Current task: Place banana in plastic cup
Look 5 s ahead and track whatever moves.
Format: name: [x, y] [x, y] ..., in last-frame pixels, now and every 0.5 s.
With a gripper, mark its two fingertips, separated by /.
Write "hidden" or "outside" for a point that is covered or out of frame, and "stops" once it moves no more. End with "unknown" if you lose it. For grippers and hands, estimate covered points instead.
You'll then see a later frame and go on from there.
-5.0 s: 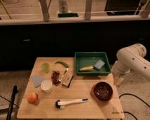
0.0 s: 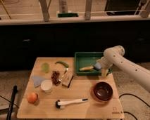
robot's right gripper: [103, 76]/[98, 63] [102, 75]/[97, 62] [101, 75]/[96, 62] [101, 73]/[96, 60] [99, 71]/[92, 58] [94, 70]/[87, 58] [92, 70]/[85, 58] [91, 70]/[84, 59] [90, 71]/[83, 60] [90, 72]/[83, 62] [90, 74]/[83, 64]

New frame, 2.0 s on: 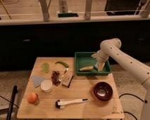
yellow banana: [87, 69] [87, 69] [87, 69] [87, 69] [87, 69] [87, 69] [87, 69] [87, 69] [86, 68] [84, 68] [81, 68]
robot's right gripper: [99, 71]/[92, 58] [94, 70]/[87, 58] [92, 70]/[85, 58] [91, 70]/[84, 59] [90, 71]/[83, 60] [90, 72]/[83, 62] [90, 74]/[83, 64] [90, 73]/[85, 66] [88, 70]/[86, 68] [88, 67]/[88, 66] [89, 63]/[88, 62]

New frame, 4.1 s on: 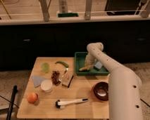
yellow banana: [86, 68] [83, 68] [81, 68] [78, 67] [76, 67] [73, 67] [71, 67] [68, 67] [66, 67] [64, 67] [62, 67]
robot's right gripper: [87, 69]/[87, 68] [88, 66]/[88, 65] [88, 63]/[88, 62] [86, 64]/[85, 63] [83, 65]/[82, 64] [78, 65]/[78, 65] [74, 66]/[73, 65] [71, 66]/[70, 65] [68, 66]/[67, 65] [65, 65]/[64, 64] [62, 64]/[61, 63]

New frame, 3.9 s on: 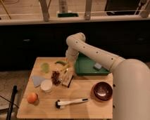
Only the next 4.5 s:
yellow banana: [66, 67] [64, 67] [63, 67] [61, 67] [59, 67] [58, 67] [56, 68] [54, 68] [53, 68] [51, 68]
robot's right gripper: [69, 66]/[68, 65] [66, 65]/[65, 64] [62, 64]/[62, 63] [58, 64]/[58, 63] [54, 64]/[53, 63] [52, 64]/[51, 64] [52, 65]/[51, 64] [52, 66]/[52, 65] [52, 67]/[52, 66] [53, 68]/[52, 67]

